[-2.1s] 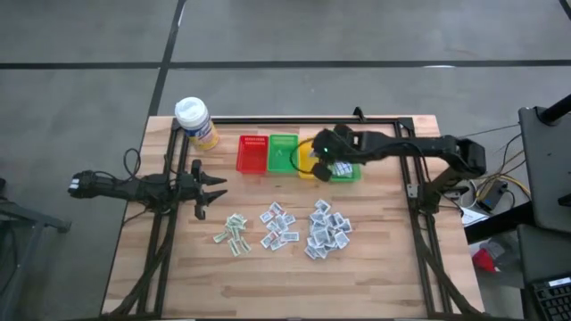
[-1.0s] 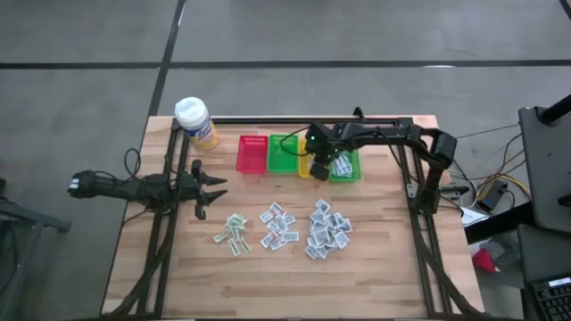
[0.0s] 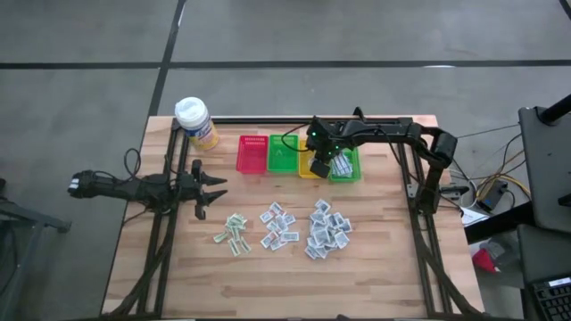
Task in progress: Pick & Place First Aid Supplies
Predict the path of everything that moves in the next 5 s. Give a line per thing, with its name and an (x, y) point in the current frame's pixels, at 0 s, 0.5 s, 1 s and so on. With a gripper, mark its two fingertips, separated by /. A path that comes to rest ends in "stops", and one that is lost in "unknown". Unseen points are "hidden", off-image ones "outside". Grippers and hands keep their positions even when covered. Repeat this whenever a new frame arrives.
robot's right gripper: (316, 158)/(316, 158) (312, 160)/(313, 156) (317, 183)/(317, 179) (328, 213)/(328, 208) (335, 221)/(334, 216) (349, 230)/(349, 225) (347, 228)/(347, 221) (344, 224)/(345, 217) (345, 225)/(346, 218) (349, 225)/(349, 219) (360, 222)/(360, 217)

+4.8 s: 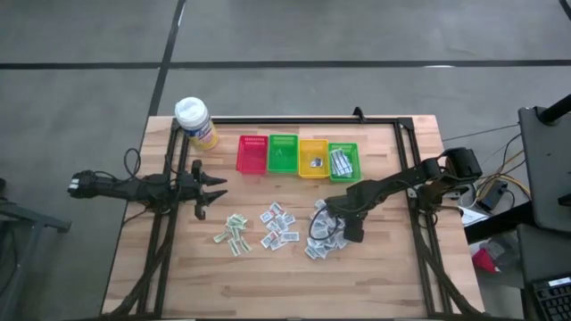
white and blue packet: hidden (345, 225) (344, 225) (344, 225) (344, 225) (344, 226) (347, 225) (351, 222) (348, 210) (335, 185) (315, 147)
robot's right gripper: (353, 224)/(353, 219) (367, 218)/(368, 213) (361, 220)/(362, 215) (361, 229)/(362, 221) (362, 229)/(363, 220) (363, 227)/(364, 223) (366, 226)/(366, 226) (368, 229)/(368, 229) (343, 206)/(343, 206) (333, 182)/(333, 182) (312, 149)/(312, 149)

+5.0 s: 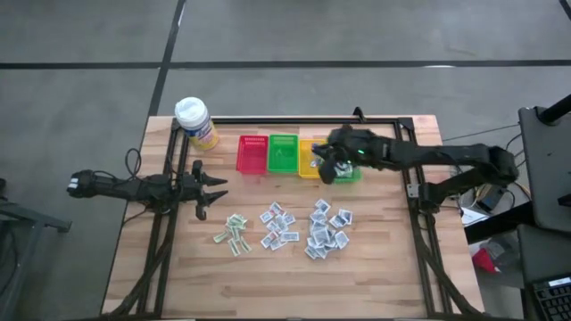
white and blue packet: (315, 147) hidden hidden hidden hidden (308, 168) stops
robot's right gripper: (312, 149)/(312, 149) (310, 150)/(310, 150) (311, 163)/(311, 163) (312, 166)/(312, 166) (311, 168)/(313, 163) (331, 183)/(334, 176) (339, 211)/(339, 204) (338, 219)/(338, 211) stops

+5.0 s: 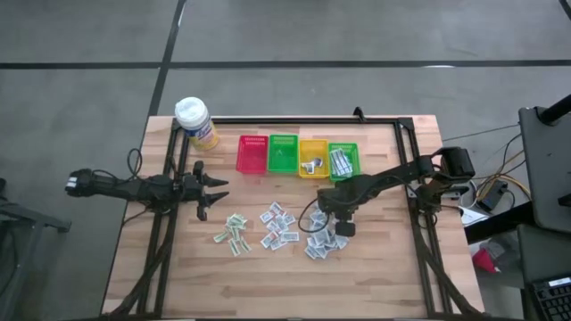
white and blue packet: (336, 221) (332, 217) (322, 211) (312, 207) (307, 170) (305, 145) (307, 141) hidden hidden hidden (311, 160)
robot's right gripper: (338, 216)/(338, 216) (339, 211)/(339, 211) (323, 207)/(323, 207) (311, 209)/(311, 209) (294, 185)/(294, 185) (309, 131)/(309, 131) (312, 147)/(312, 147) (311, 155)/(311, 155) (311, 157)/(311, 154) (316, 160)/(317, 153) (330, 188)/(330, 181)

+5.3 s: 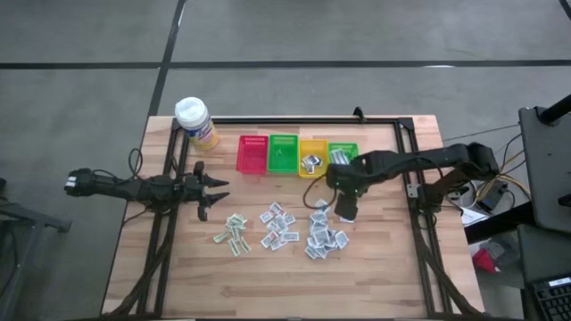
white and blue packet: (347, 215) hidden hidden hidden hidden hidden hidden (337, 207) (337, 198) (330, 197) (316, 179)
robot's right gripper: (341, 202)/(344, 194) (349, 211)/(354, 203) (349, 213)/(354, 205) (349, 214)/(355, 206) (350, 216)/(355, 209) (349, 208)/(349, 207) (350, 208)/(350, 208) (339, 208)/(339, 208) (337, 200)/(337, 200) (324, 196)/(324, 196) (321, 180)/(321, 180)

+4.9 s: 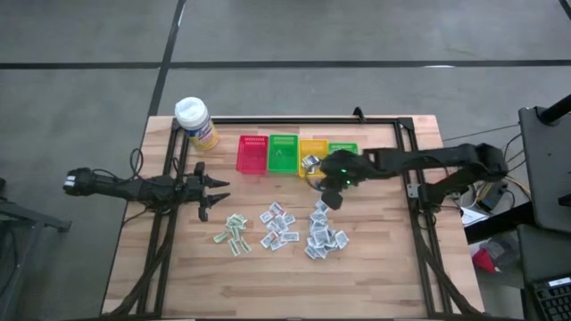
white and blue packet: (318, 184) (307, 160) (309, 161) (311, 161) hidden (311, 161) stops
robot's right gripper: (319, 184)/(319, 184) (312, 158)/(312, 158) (315, 157)/(315, 157) (314, 159)/(316, 155) (314, 172)/(315, 165) (310, 196)/(311, 190) (316, 200)/(320, 194) (316, 206)/(321, 199) (314, 207)/(319, 200) (316, 210)/(320, 203) (318, 210)/(322, 204)

